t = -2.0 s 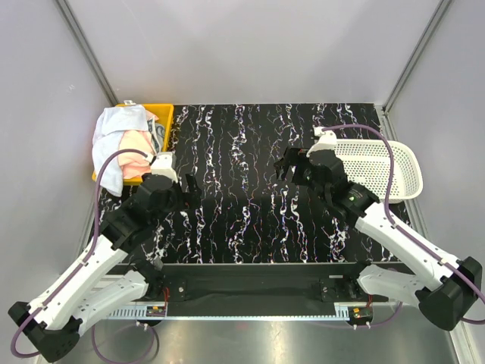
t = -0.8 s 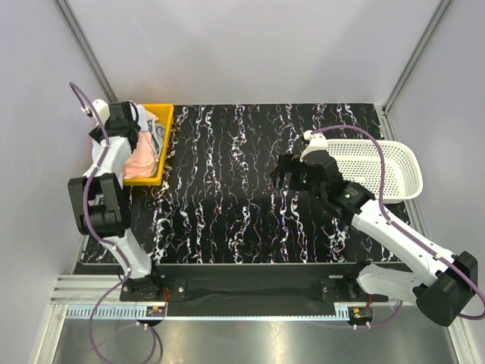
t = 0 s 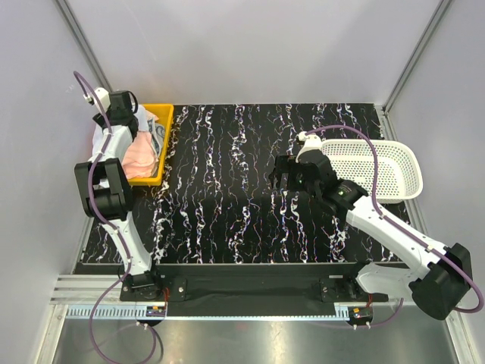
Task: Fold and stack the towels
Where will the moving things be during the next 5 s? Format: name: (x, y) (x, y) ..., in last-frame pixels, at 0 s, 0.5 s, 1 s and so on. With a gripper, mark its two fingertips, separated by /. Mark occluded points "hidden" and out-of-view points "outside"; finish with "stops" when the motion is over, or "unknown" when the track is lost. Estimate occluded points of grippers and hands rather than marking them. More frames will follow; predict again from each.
pale lavender towel: (114, 140) (114, 139) (155, 128) (199, 152) (231, 196) (246, 215) (246, 215) (246, 215) (245, 212) (247, 207) (250, 193)
robot's left gripper: (112, 131)/(122, 121) (120, 120)/(120, 120) (151, 92)/(151, 92) (231, 161)/(231, 161) (223, 213)/(231, 213) (216, 227)/(228, 226) (220, 251)/(233, 251) (222, 248)/(230, 247) (224, 247)/(224, 247) (230, 219)/(230, 219) (220, 173)/(220, 173)
robot's right gripper: (271, 176)/(295, 174) (271, 176)/(295, 175) (272, 175)/(297, 174) (283, 173)/(310, 173) (274, 179)/(298, 179) (275, 200)/(295, 201) (279, 214)/(294, 215) (275, 216)/(285, 217) (280, 216)/(282, 217) (282, 189)/(282, 189) (291, 147)/(291, 147)

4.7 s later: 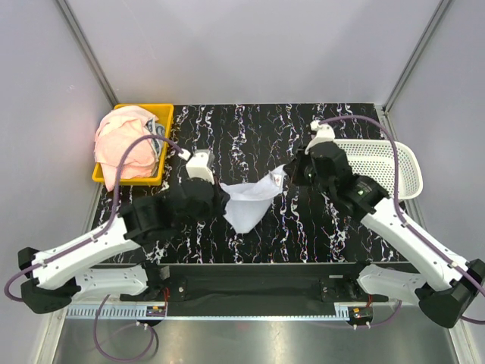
pale lavender towel: (249, 202) (250, 185) (251, 169) (249, 168) (249, 167) (262, 156) (273, 146) (269, 146) stops
robot's left gripper: (229, 195)/(229, 195) (212, 159)/(212, 159) (198, 143)/(198, 143) (199, 145)/(199, 145) (198, 141)/(198, 141) (188, 95)/(188, 95) (194, 102)/(194, 102) (234, 142)/(244, 139) (226, 146)/(237, 145) (229, 151)/(240, 150) (231, 151)/(239, 150)
robot's right gripper: (286, 167)/(286, 167) (298, 129)/(298, 129) (298, 111)/(298, 111) (299, 116)/(299, 116) (290, 113)/(290, 113) (274, 96)/(274, 96) (262, 96)/(262, 96) (270, 99)/(285, 102) (287, 145)/(295, 147) (284, 169)/(292, 171) (282, 174)/(291, 176)

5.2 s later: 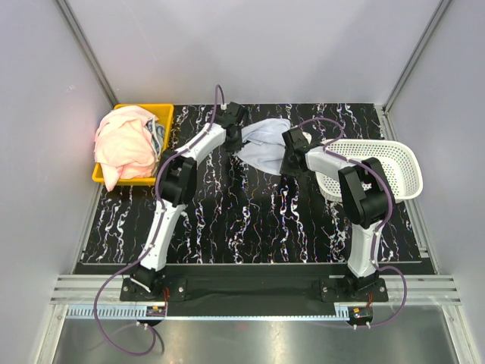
pale lavender towel: (268, 146) (262, 149) (257, 159) (256, 160) (254, 162) (242, 174) (233, 187) (235, 187) (233, 185) (231, 182) (238, 169)
robot's left gripper: (234, 151)/(236, 151) (231, 159)/(231, 159) (225, 171)/(225, 171) (226, 176)/(226, 176) (227, 175)/(227, 175) (225, 161)/(225, 161) (221, 193)/(221, 193) (220, 200)/(220, 200) (220, 198)/(220, 198) (212, 161)/(212, 161) (186, 138)/(186, 138)
robot's right gripper: (284, 174)/(289, 175) (287, 176)/(287, 176) (286, 176)/(292, 178) (280, 186)/(288, 187) (286, 184)/(286, 184) (291, 153)/(291, 153) (274, 196)/(279, 196) (265, 206)/(272, 206) (268, 205)/(268, 205) (275, 154)/(275, 154) (289, 124)/(289, 124)

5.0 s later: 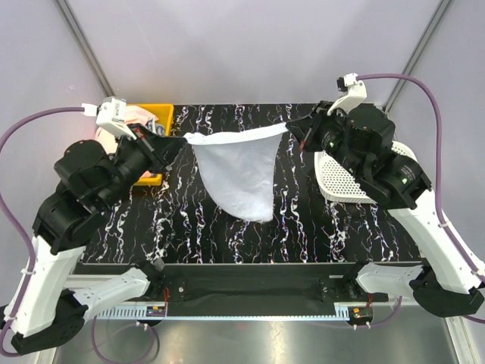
pale lavender towel: (239, 168) (230, 173) (238, 168) (242, 152) (243, 156) (243, 163) (243, 167) (243, 169) (242, 171) (242, 173) (243, 175)
robot's left gripper: (185, 138)/(185, 138) (180, 143)/(180, 143) (192, 112)/(192, 112) (206, 106)/(206, 106) (210, 138)/(210, 138) (213, 166)/(213, 166) (211, 161)/(211, 161) (210, 172)/(210, 172) (212, 180)/(212, 180) (211, 176)/(211, 176) (211, 195)/(211, 195)
robot's right gripper: (289, 123)/(289, 123) (287, 123)/(287, 123) (276, 103)/(276, 103) (273, 101)/(273, 101) (274, 134)/(274, 134) (277, 160)/(277, 160) (275, 154)/(275, 154) (272, 167)/(272, 167) (273, 176)/(273, 176) (275, 170)/(275, 170) (275, 190)/(275, 190)

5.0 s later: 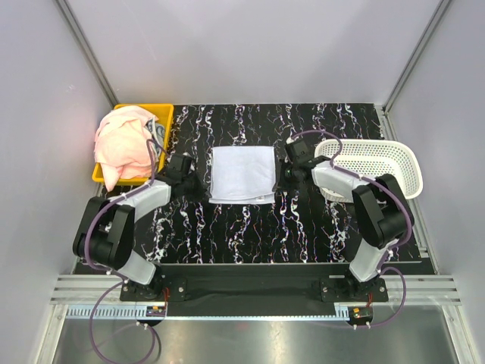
robot's left gripper: (211, 195)/(211, 195) (209, 202)/(213, 199) (207, 165)/(216, 161) (202, 157)/(212, 154) (201, 156)/(212, 154) (205, 150)/(216, 147) (208, 153)/(219, 151) (207, 153)/(215, 152) (209, 153)/(215, 152) (213, 151)/(214, 150) (212, 149)/(212, 149)
robot's right gripper: (275, 190)/(275, 190) (274, 199)/(278, 199) (275, 159)/(280, 160) (272, 153)/(279, 154) (274, 152)/(282, 153) (274, 151)/(281, 152) (273, 148)/(280, 149) (271, 147)/(278, 148) (269, 147)/(276, 147) (270, 148)/(271, 148) (269, 144)/(269, 144)

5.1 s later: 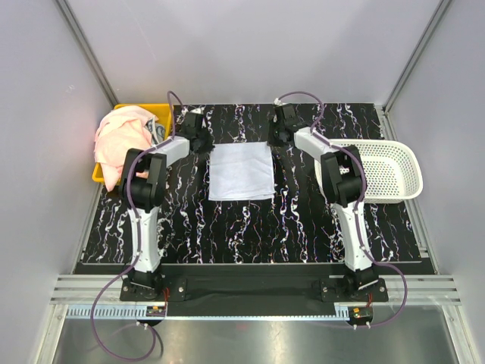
pale lavender towel: (241, 171) (243, 171) (243, 173) (243, 178) (243, 183) (243, 184) (243, 184) (243, 185) stops
robot's left gripper: (212, 148)/(212, 148) (211, 147)/(211, 147) (213, 155)/(213, 155) (214, 164)/(214, 164) (213, 173)/(213, 173) (212, 184)/(215, 184) (210, 175)/(216, 174) (218, 183)/(223, 182) (213, 195)/(217, 195) (211, 196)/(213, 196) (228, 174)/(231, 174)
robot's right gripper: (269, 144)/(269, 144) (271, 139)/(271, 139) (274, 157)/(274, 157) (274, 160)/(274, 160) (274, 172)/(274, 172) (274, 176)/(277, 176) (272, 171)/(277, 171) (262, 178)/(266, 178) (264, 189)/(269, 190) (267, 192)/(272, 192) (272, 173)/(281, 174)

